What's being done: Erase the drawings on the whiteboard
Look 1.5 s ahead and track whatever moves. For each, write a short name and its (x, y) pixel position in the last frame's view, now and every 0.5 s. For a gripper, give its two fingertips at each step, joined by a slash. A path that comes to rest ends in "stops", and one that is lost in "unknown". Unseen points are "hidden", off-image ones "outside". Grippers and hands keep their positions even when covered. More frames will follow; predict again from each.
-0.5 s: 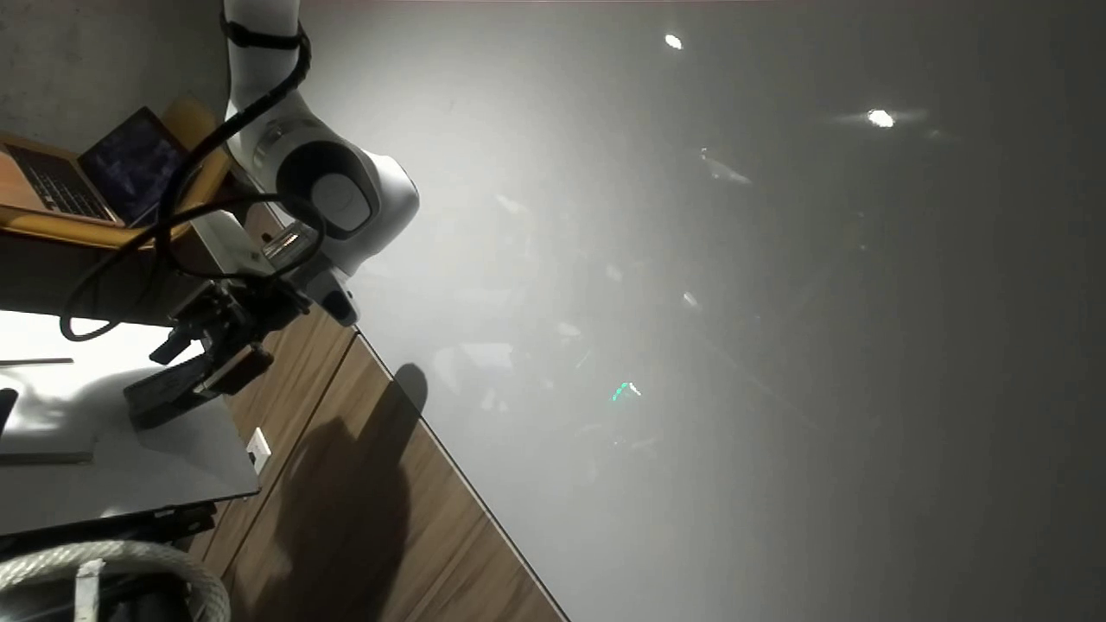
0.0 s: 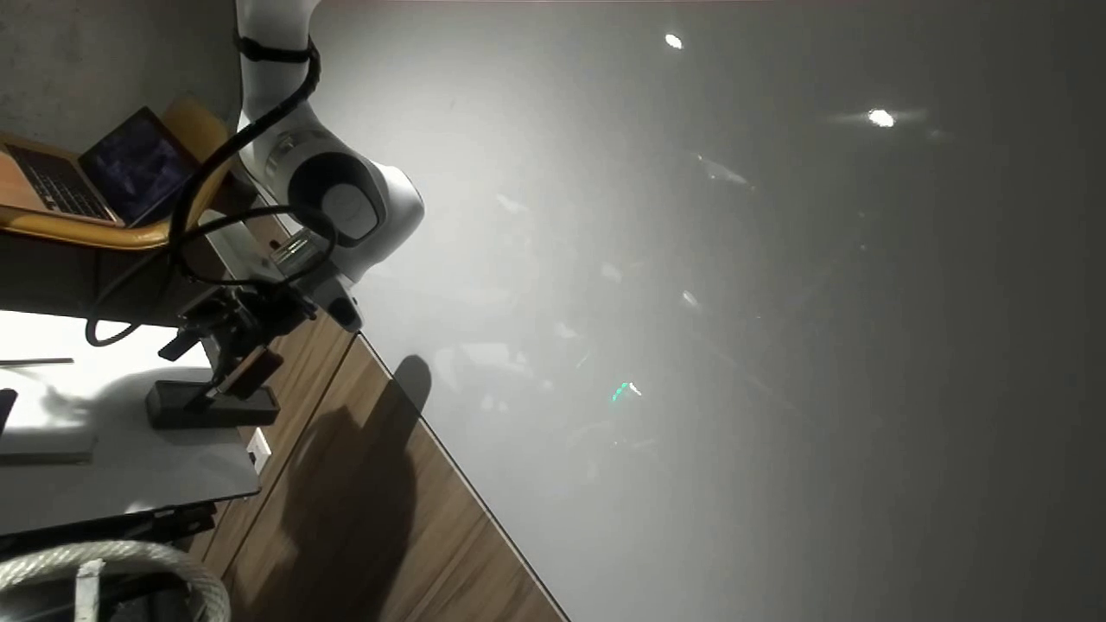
gripper: (190, 411)/(166, 363) (196, 406)/(171, 359) (205, 373)/(173, 333) (219, 311)/(184, 272)

